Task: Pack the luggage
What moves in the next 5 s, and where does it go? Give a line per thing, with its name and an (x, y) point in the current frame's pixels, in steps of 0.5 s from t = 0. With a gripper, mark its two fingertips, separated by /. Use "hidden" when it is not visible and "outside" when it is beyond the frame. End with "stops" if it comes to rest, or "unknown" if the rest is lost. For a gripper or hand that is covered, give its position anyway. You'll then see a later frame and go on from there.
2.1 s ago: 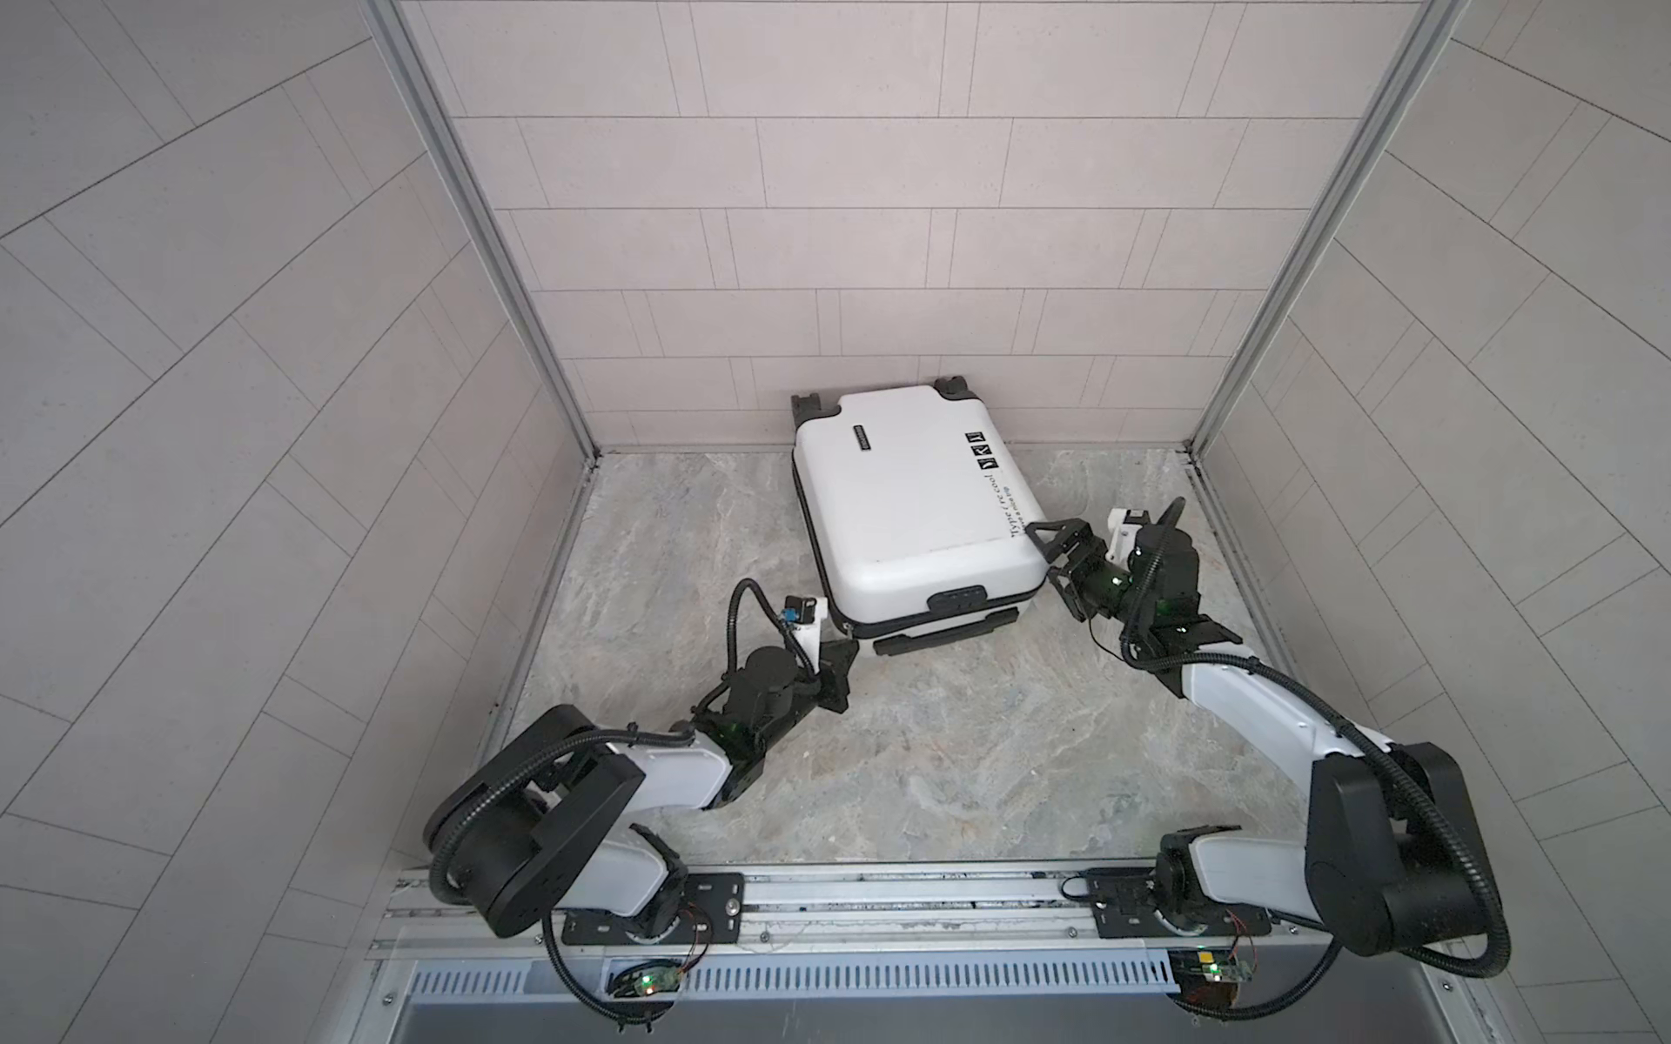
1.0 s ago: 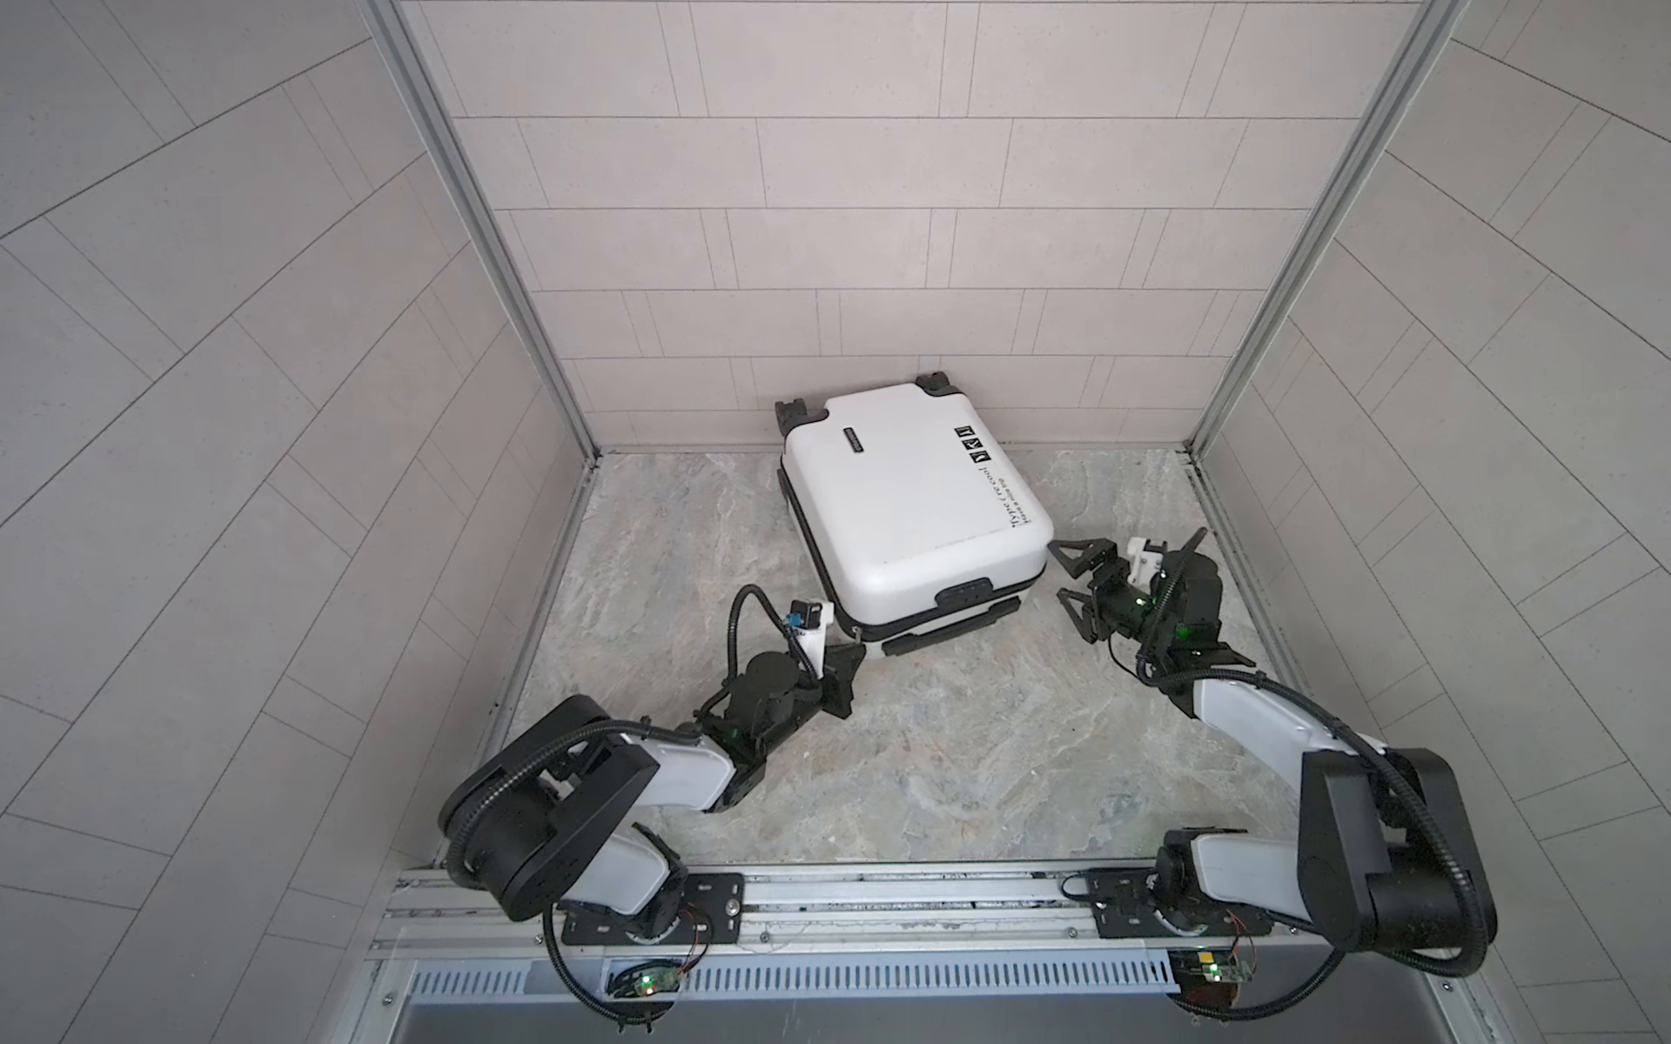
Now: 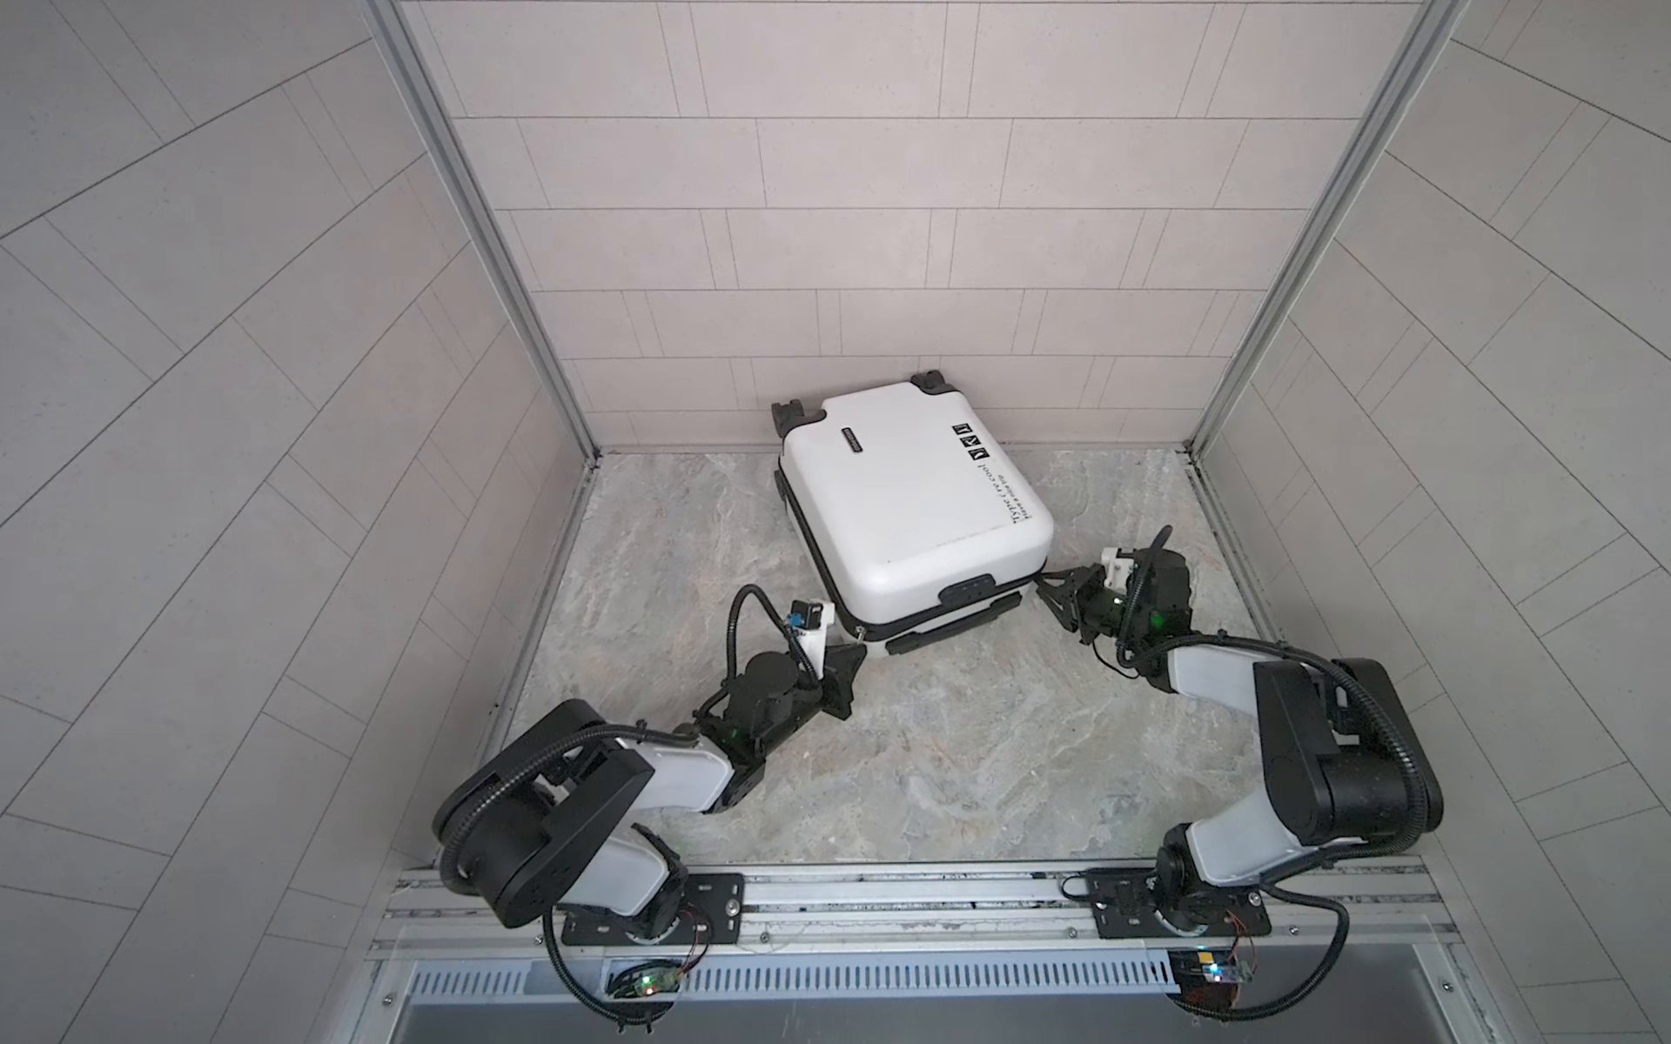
white hard-shell suitcase: (911, 512) (904, 508) (900, 506) (898, 504) (888, 499) (884, 495) (879, 494) (872, 496) (869, 493) (868, 498) (864, 509)
right gripper: (1037, 574)/(1037, 587) (1021, 572)/(1020, 584) (1002, 578)/(1000, 587) (980, 591)/(977, 599) (972, 591)/(968, 599) (965, 587)/(960, 595) (962, 584)/(956, 592) (958, 582)/(950, 590) (956, 577)/(948, 585) (954, 589)/(946, 597) (945, 611)/(937, 619)

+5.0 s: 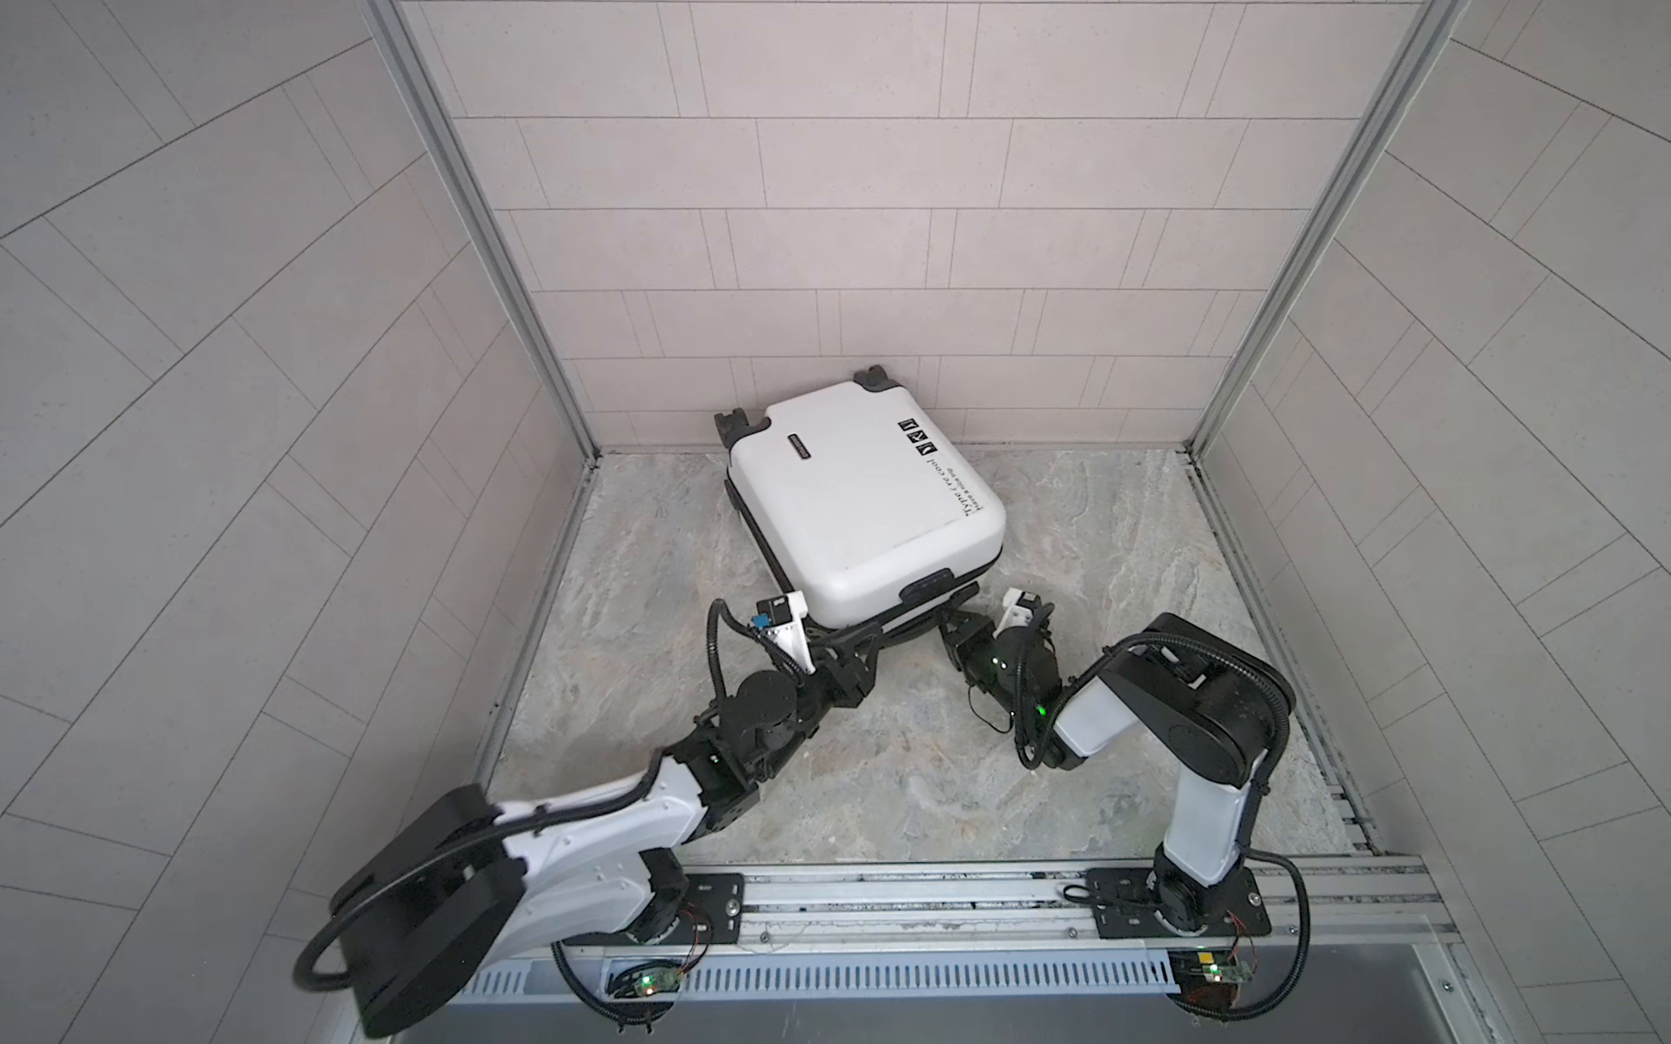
left gripper: (877, 642)/(854, 639) (830, 650)/(804, 645) (819, 661)/(782, 657) (835, 666)/(806, 658) (851, 664)/(828, 656) (857, 663)/(836, 655) stops
right gripper: (945, 611)/(937, 619) (943, 619)/(935, 626) (955, 621)/(948, 632) (969, 621)/(962, 634) stops

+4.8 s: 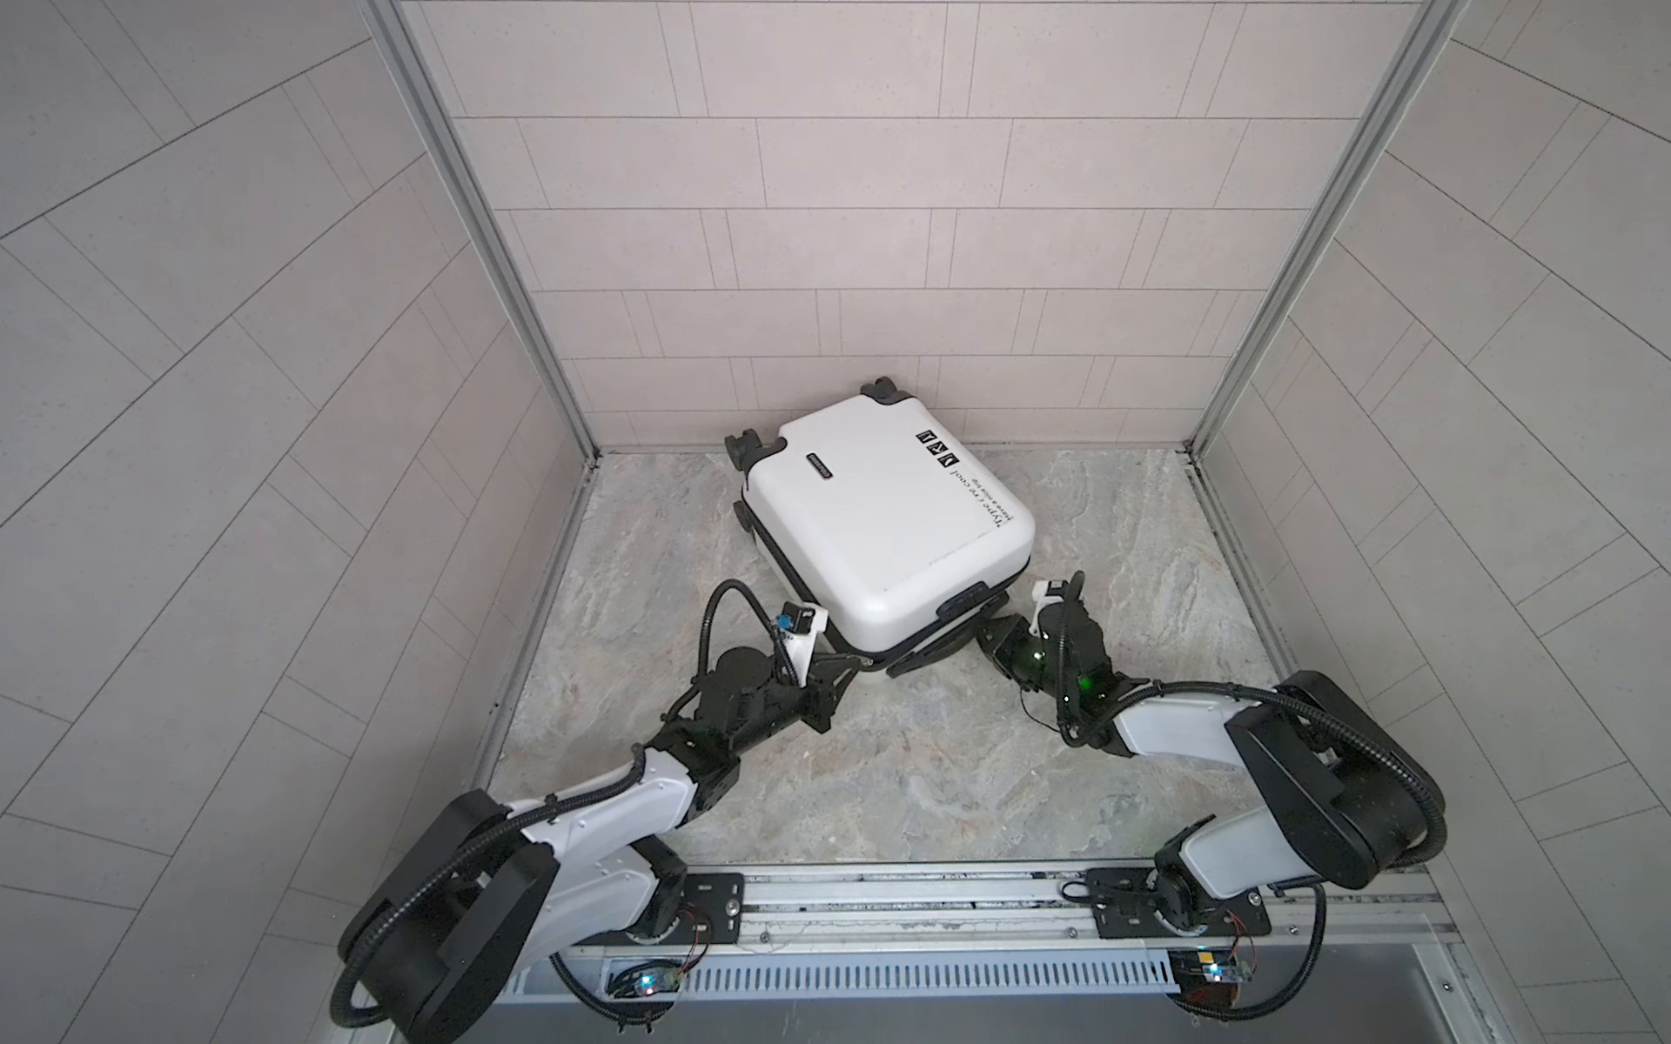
left gripper: (862, 666)/(843, 655) (864, 666)/(849, 655) (859, 663)/(843, 652) (862, 661)/(847, 651) (860, 660)/(843, 650) (849, 657)/(832, 647) (838, 649)/(824, 641) (829, 637)/(818, 629) (832, 640)/(821, 633) (845, 679)/(838, 671) (833, 671)/(826, 665)

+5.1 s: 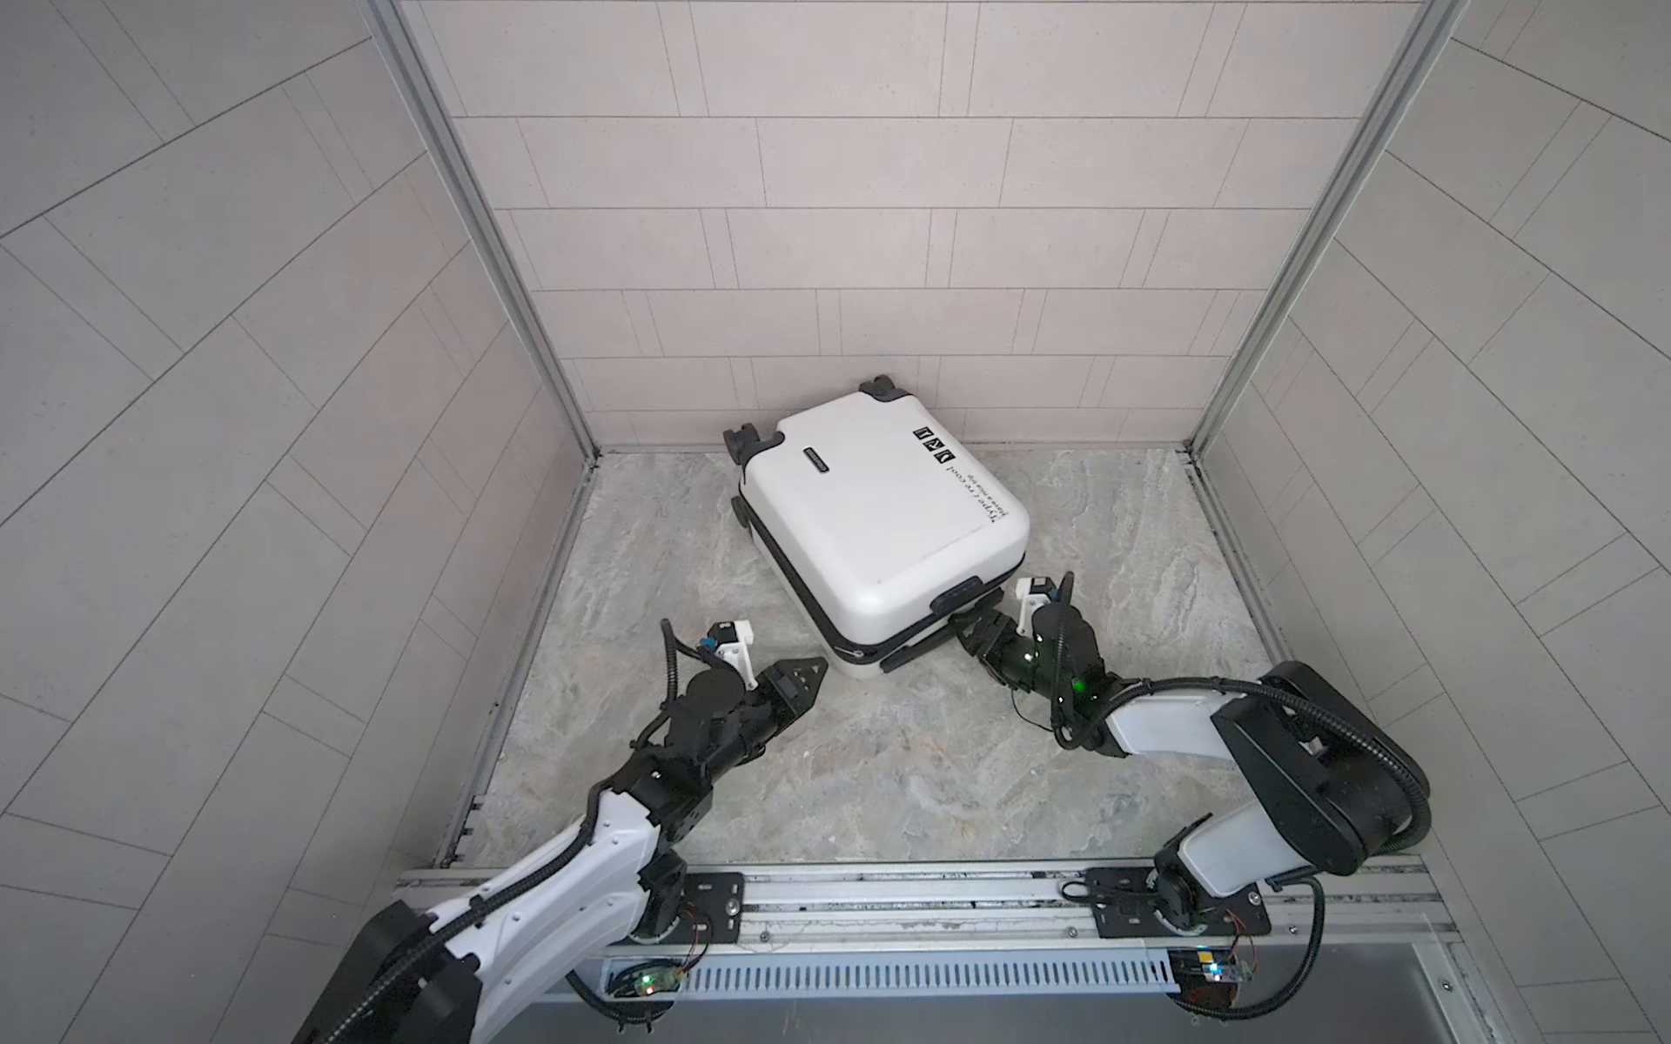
left gripper: (828, 663)/(820, 658) (834, 645)/(824, 637) (845, 656)/(836, 649) (860, 681)/(852, 675) (843, 655)/(832, 649) (838, 653)/(805, 641) (842, 659)/(801, 641) (854, 671)/(820, 650) (860, 671)/(826, 645) (867, 670)/(833, 644) (874, 664)/(844, 642)

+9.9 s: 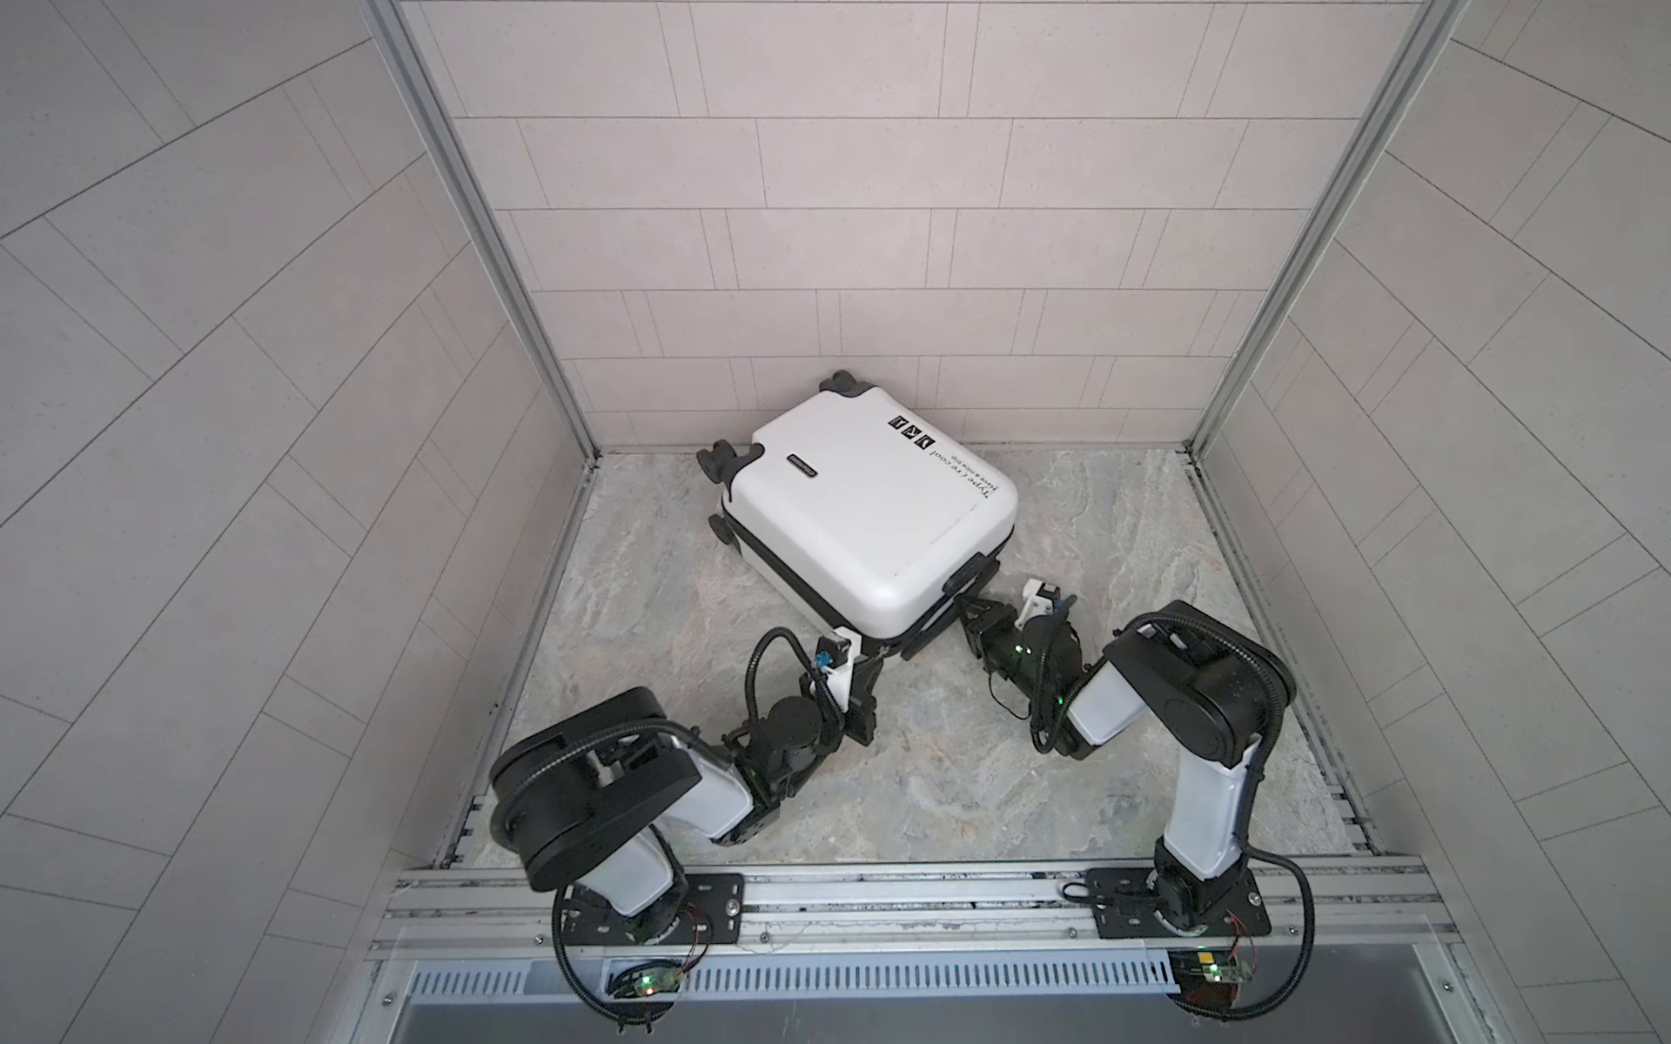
white hard-shell suitcase: (864, 514) (851, 525) (833, 535) (808, 541) (786, 547) (785, 554) (776, 559) (763, 561) (746, 561) (726, 567) (692, 572)
left gripper: (882, 655)/(869, 650) (909, 658)/(893, 650) (910, 651)/(897, 644) (892, 648)/(879, 642) (878, 651)/(863, 646) (863, 675)/(845, 667) (836, 686)/(818, 679) (806, 686)/(788, 680) (806, 676)/(790, 671) (851, 662)/(835, 657) (898, 655)/(882, 650)
right gripper: (963, 598)/(958, 608) (958, 606)/(950, 616) (936, 614)/(928, 624) (902, 630)/(894, 640) (883, 646)/(877, 658) (897, 649)/(893, 669) (964, 575)/(972, 605) (912, 567)/(922, 586) (886, 572)/(891, 597) (866, 583)/(870, 612) (841, 603)/(854, 634)

